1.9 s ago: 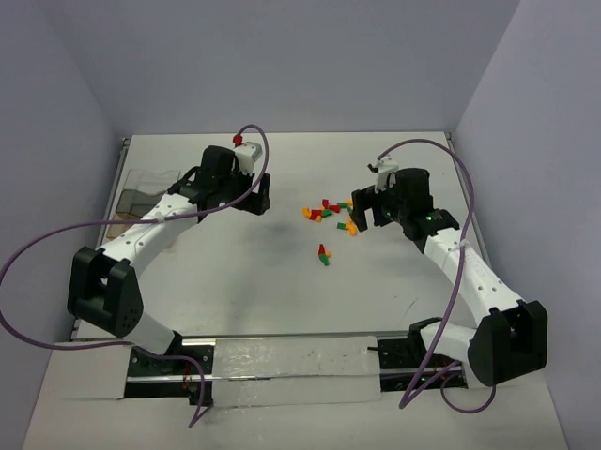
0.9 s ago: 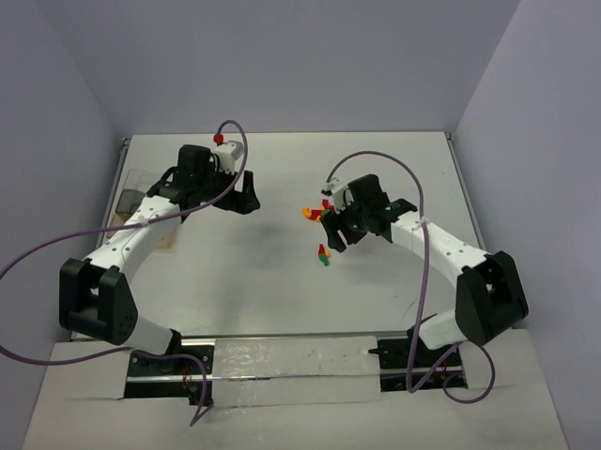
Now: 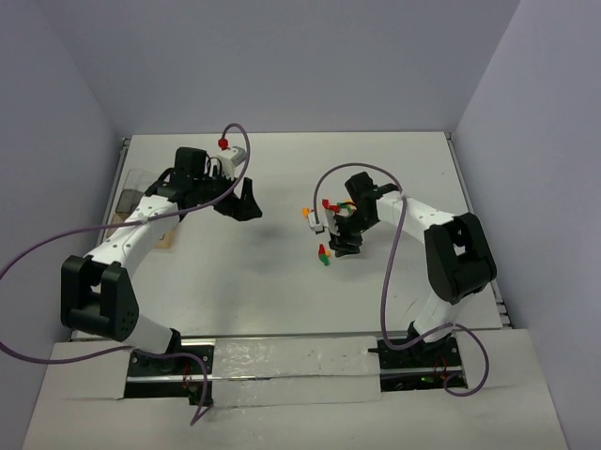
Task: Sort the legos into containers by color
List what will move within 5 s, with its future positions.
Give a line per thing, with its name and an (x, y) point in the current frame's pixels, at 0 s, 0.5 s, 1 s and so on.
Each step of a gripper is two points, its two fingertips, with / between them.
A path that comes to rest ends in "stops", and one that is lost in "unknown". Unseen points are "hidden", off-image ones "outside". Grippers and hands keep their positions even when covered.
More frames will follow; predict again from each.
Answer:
red lego brick: (321, 249) (321, 249) (321, 250) (320, 250) (310, 246) (295, 239) (286, 233) (283, 231) (282, 231) hidden (257, 217)
green stepped lego brick: (324, 260) (324, 260) (323, 260) (322, 261) (312, 256) (296, 250) (286, 244) (283, 242) (282, 242) (281, 242) (278, 239)
small yellow lego brick: (328, 253) (328, 253) hidden hidden hidden hidden (289, 235) hidden hidden hidden hidden
robot's left gripper: (243, 204)/(261, 213) (237, 200)/(256, 208) (229, 197)/(248, 204) (226, 197)/(245, 203) (230, 206)/(248, 209) (255, 222)/(265, 218) (272, 228)/(280, 223) (278, 229)/(284, 225) (280, 231)/(283, 228) (282, 231)/(283, 230) (258, 214)/(259, 214)
robot's right gripper: (336, 256)/(332, 241) (332, 260)/(327, 246) (329, 263)/(325, 250) (327, 260)/(325, 253) (322, 255)/(322, 250) (301, 244)/(301, 239) (290, 242)/(290, 237) (287, 241)/(287, 236) (288, 240)/(288, 235) stops

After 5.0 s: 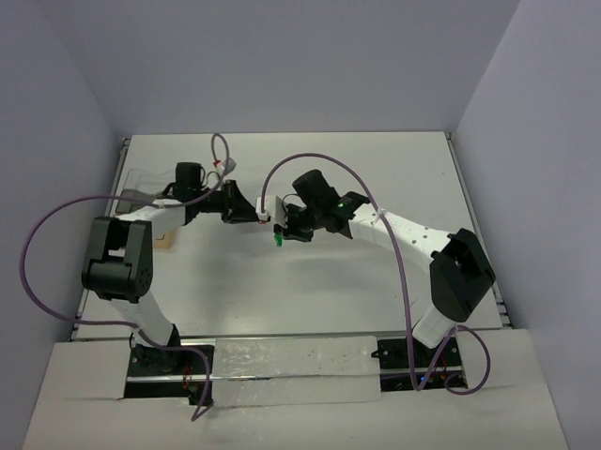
red lego brick: (262, 220) (191, 171) (164, 185) (161, 184) hidden hidden hidden hidden hidden hidden (167, 188)
green stepped lego brick: (278, 239) (278, 239) (276, 239) (271, 236) (257, 227) (247, 221) (249, 220) (236, 215) (210, 213) (186, 224) (163, 235)
robot's left gripper: (263, 217)/(263, 216) (198, 175)/(199, 174) (164, 185)/(166, 185) (155, 178)/(167, 175) (210, 186)/(221, 184) (245, 211)/(252, 208) (248, 213)/(252, 211) (253, 216)/(254, 215) (184, 203)/(186, 202) (141, 218)/(144, 217) (133, 225)/(151, 219)
robot's right gripper: (284, 237)/(284, 232) (284, 238)/(284, 233) (282, 237)/(283, 232) (281, 235)/(282, 231) (264, 219)/(266, 215) (252, 219)/(253, 215) (256, 219)/(257, 214) (257, 218)/(258, 213) (268, 220)/(269, 216) stops

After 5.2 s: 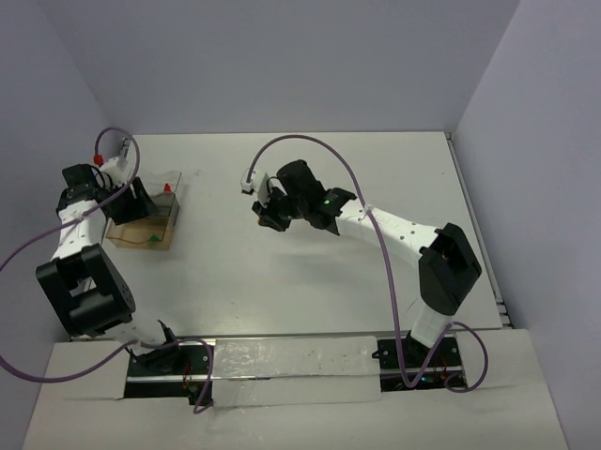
small yellow lego brick: (260, 221) (244, 216) (238, 221) (239, 221) hidden hidden (191, 191) (160, 200) (159, 206) hidden hidden
robot's left gripper: (143, 214)/(160, 209) (223, 213)/(230, 207) (235, 215)/(240, 209) (240, 216)/(243, 212) (242, 217)/(243, 215) (242, 217)/(243, 216) (191, 184)/(193, 183) (159, 198)/(162, 197) (155, 204)/(163, 202) (151, 188)/(164, 185) (190, 173)/(203, 174)
robot's right gripper: (260, 221)/(262, 217) (244, 218)/(245, 214) (238, 224)/(239, 220) (239, 223)/(240, 218) (240, 222)/(241, 217) (239, 225)/(243, 208) (246, 228)/(256, 199) (276, 218)/(291, 193) (288, 214)/(304, 191) (305, 202)/(324, 182) (348, 213)/(358, 204)

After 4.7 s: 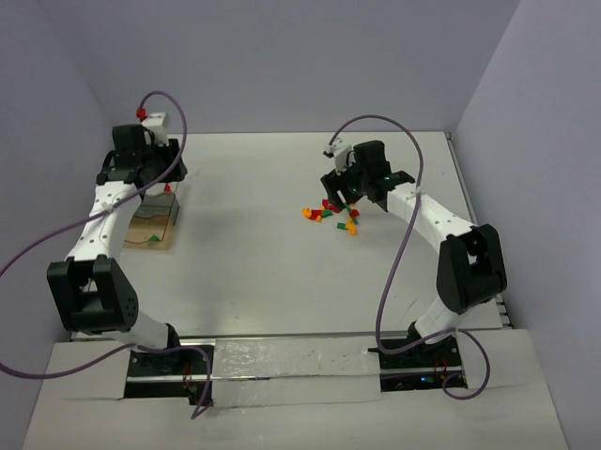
green rectangular lego brick: (341, 226) (341, 226) (341, 226) (341, 226) (341, 226) (340, 226) (323, 224) (296, 223) (283, 225) (279, 229) (271, 229)
yellow curved lego brick: (351, 229) (351, 229) (351, 229) (351, 229) (351, 229) (351, 227) hidden (295, 222) (291, 224) (286, 228) (284, 228)
robot's left gripper: (171, 170)/(185, 170) (192, 174)/(206, 176) (196, 179)/(209, 179) (197, 179)/(210, 180) (197, 180)/(210, 181) (197, 180)/(209, 181) (214, 186)/(224, 186) (253, 219)/(262, 216) (268, 233)/(275, 228) (276, 237)/(281, 233) (278, 236)/(279, 235)
robot's right gripper: (329, 201)/(345, 187) (348, 213)/(354, 204) (343, 224)/(348, 216) (342, 229)/(347, 221) (344, 231)/(349, 223) (348, 230)/(351, 225) (341, 220)/(343, 215) (300, 228)/(301, 222) (291, 228)/(292, 221) (284, 232)/(286, 225) (285, 233)/(286, 227)

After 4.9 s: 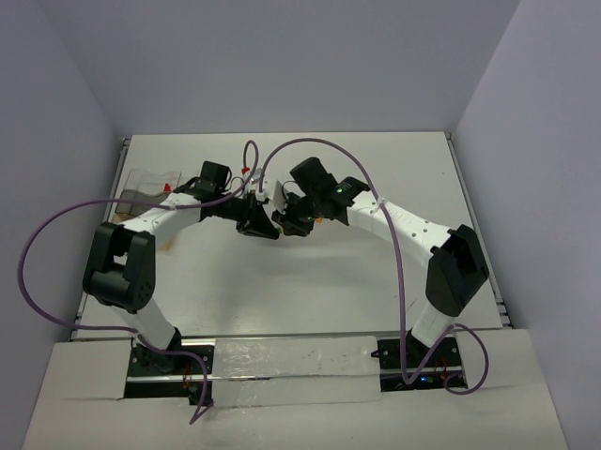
green rectangular lego brick: (277, 231) (229, 218) (181, 206) (146, 206) (140, 218) (142, 225) (145, 223) (150, 218) (151, 227) (154, 231) (159, 233)
yellow curved lego brick: (285, 229) (281, 225) (277, 222) (274, 219) (272, 217) (272, 215) (282, 206) (296, 195) (281, 185) (277, 184) (272, 173)
robot's left gripper: (278, 236)/(279, 235) (269, 235)/(270, 235) (207, 216)/(208, 215) (143, 206)/(145, 206) (140, 220)/(142, 220) (141, 227)/(143, 227) (143, 227)/(145, 227) (151, 221)/(152, 221) (151, 230)/(152, 230) (145, 230)/(153, 228) (151, 201)/(162, 199)
robot's right gripper: (285, 233)/(286, 226) (282, 231)/(283, 225) (277, 226)/(279, 220) (273, 221)/(275, 215) (272, 221)/(275, 215) (273, 218)/(275, 213) (284, 206)/(287, 201) (295, 198)/(298, 193) (276, 181)/(279, 177) (274, 186)/(276, 181) (267, 178)/(270, 175)

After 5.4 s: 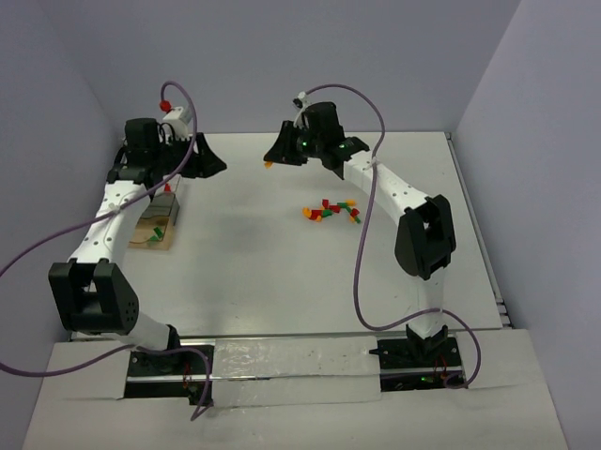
yellow curved lego brick: (269, 162) (268, 153) (266, 151) hidden (225, 154) (162, 195) (149, 200) (150, 208) (149, 211) stops
robot's left gripper: (212, 164)/(225, 164) (247, 158)/(260, 159) (257, 151)/(269, 153) (266, 151)/(266, 151) (225, 160)/(225, 160) (160, 205)/(160, 205) (148, 206)/(148, 206) (143, 208)/(151, 207) (152, 179)/(161, 179) (188, 161)/(196, 162) (188, 161)/(197, 163)
robot's right gripper: (266, 158)/(270, 159) (264, 149)/(269, 151) (261, 147)/(265, 149) (260, 143)/(264, 145) (263, 137)/(284, 145) (280, 152)/(301, 147) (291, 159)/(311, 152) (297, 166)/(319, 158) (326, 182)/(337, 175) (353, 210)/(363, 204) (356, 214)/(365, 210)

